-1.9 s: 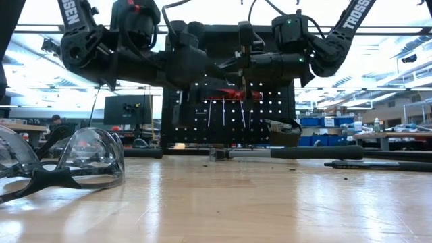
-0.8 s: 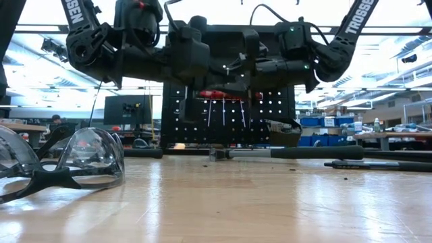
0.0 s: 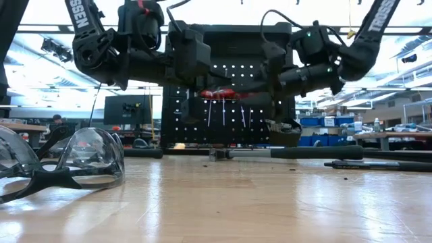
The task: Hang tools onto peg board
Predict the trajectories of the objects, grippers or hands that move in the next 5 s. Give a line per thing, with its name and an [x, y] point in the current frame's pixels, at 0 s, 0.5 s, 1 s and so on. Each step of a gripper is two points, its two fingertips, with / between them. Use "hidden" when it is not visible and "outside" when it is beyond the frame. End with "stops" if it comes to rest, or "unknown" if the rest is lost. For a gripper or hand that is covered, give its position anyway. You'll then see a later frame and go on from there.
metal peg hook: [221, 84] [222, 88] [217, 88] [213, 88] [212, 88] [211, 89] [214, 91] [220, 93] [203, 78] [201, 70] [203, 59]
robot's left gripper: [230, 81]/[230, 81] [230, 83]/[230, 83] [224, 83]/[224, 83] [221, 82]/[221, 82] [222, 82]/[222, 82] [223, 81]/[223, 81] [222, 76]/[225, 84] [181, 63]/[190, 70] [167, 79]/[172, 75] [166, 81]/[171, 77] [166, 84]/[171, 81]
robot's right gripper: [234, 93]/[237, 103] [242, 96]/[247, 96] [228, 66]/[233, 65] [213, 75]/[219, 74] [211, 77]/[217, 77] [218, 79]/[219, 78] [222, 80]/[222, 79] [226, 84]/[227, 84] [211, 66]/[211, 66] [205, 63]/[206, 63] [205, 52]/[205, 52]

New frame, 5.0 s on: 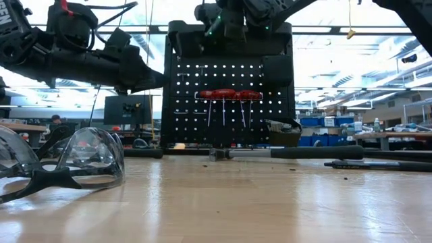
robot's left gripper: [166, 84]/[171, 81] [166, 78]/[171, 75] [166, 80]/[171, 77] [166, 84]/[170, 83] [164, 91]/[169, 91] stops
robot's right gripper: [205, 52]/[205, 52] [203, 55]/[203, 55] [205, 59]/[206, 59] [206, 55]/[206, 55] [206, 52]/[207, 52] [204, 52]/[204, 52] [206, 52]/[206, 52] [205, 52]/[206, 52] [207, 53]/[207, 53] [204, 54]/[206, 54] [192, 62]/[198, 65]

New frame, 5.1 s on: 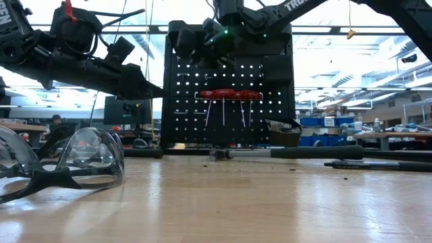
metal peg hook: [201, 68] [205, 69] [209, 92] [211, 107] [208, 108] [204, 108] stops
robot's left gripper: [163, 94]/[168, 95] [163, 97]/[167, 98] [163, 97]/[167, 98] [161, 107]/[164, 108] [166, 112]/[167, 111] [199, 76]/[205, 78] [212, 80]/[218, 88] [207, 84]/[210, 90] [203, 88]/[205, 94] stops
robot's right gripper: [190, 62]/[196, 65] [195, 63]/[202, 63] [200, 61]/[203, 54] [197, 68]/[201, 62] [228, 79]/[233, 75] [251, 93]/[257, 92] [258, 104]/[263, 103] [267, 101]/[271, 100] [265, 105]/[268, 105] stops

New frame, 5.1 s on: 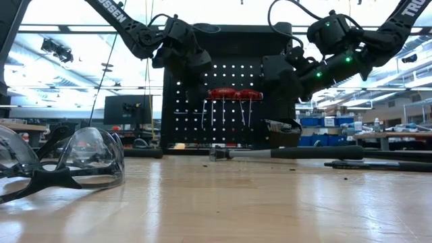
metal peg hook: [204, 108] [204, 108] [204, 109] [204, 108] [204, 107] [205, 104] [205, 100] [204, 63] [201, 39] [192, 38] [185, 37]
robot's left gripper: [205, 89]/[206, 91] [209, 86]/[210, 89] [205, 89]/[206, 92] [203, 90]/[204, 93] [204, 93]/[205, 94] [204, 91]/[204, 91] [205, 82]/[205, 82] [204, 52]/[204, 52] [188, 27]/[188, 27] [172, 27]/[172, 27] [170, 31]/[170, 31]
robot's right gripper: [264, 104]/[267, 104] [264, 104]/[267, 104] [264, 104]/[267, 104] [263, 102]/[266, 103] [263, 102]/[266, 102] [263, 102]/[266, 102] [263, 102]/[266, 103] [251, 81]/[255, 83] [222, 67]/[228, 75] [192, 44]/[199, 54] [194, 40]/[196, 45]

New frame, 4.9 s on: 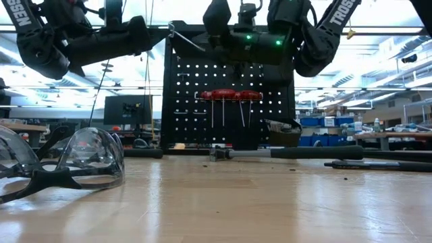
metal peg hook: [185, 37] [185, 36] [187, 34] [187, 35] [187, 38] [189, 50] [193, 60] [203, 60] [202, 58] [201, 60] [201, 66]
robot's left gripper: [170, 31]/[170, 31] [171, 28]/[171, 28] [171, 28]/[171, 28] [171, 29]/[171, 29] [172, 31]/[172, 31] [173, 43]/[177, 42] [170, 70]/[176, 69] [173, 73]/[177, 69] [173, 68]/[177, 64] [175, 69]/[178, 63] [176, 62]/[178, 54]
robot's right gripper: [194, 40]/[197, 46] [194, 40]/[196, 44] [194, 35]/[196, 41] [195, 38]/[195, 39] [196, 40]/[196, 41] [197, 46]/[197, 46] [199, 62]/[199, 62] [209, 58]/[210, 58] [203, 61]/[204, 61] [205, 60]/[206, 60] [206, 63]/[207, 63]

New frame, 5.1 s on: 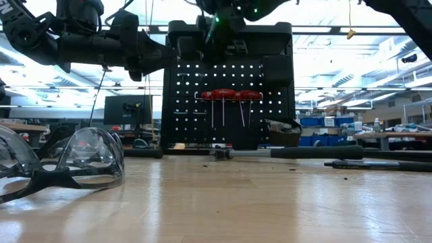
metal peg hook: [201, 67] [202, 70] [202, 70] [203, 68] [203, 67] [205, 63] [207, 59] [209, 67] [210, 65] stops
robot's left gripper: [176, 62]/[178, 54] [176, 65]/[178, 58] [176, 68]/[178, 62] stops
robot's right gripper: [207, 67]/[208, 67] [208, 69]/[209, 69] [210, 69]/[210, 69] [209, 68]/[210, 68] [210, 66]/[211, 66] [210, 66]/[210, 66] [210, 55]/[211, 55] [214, 61]/[215, 61] [215, 61]/[216, 61] [216, 60]/[216, 60] [210, 57]/[210, 57]

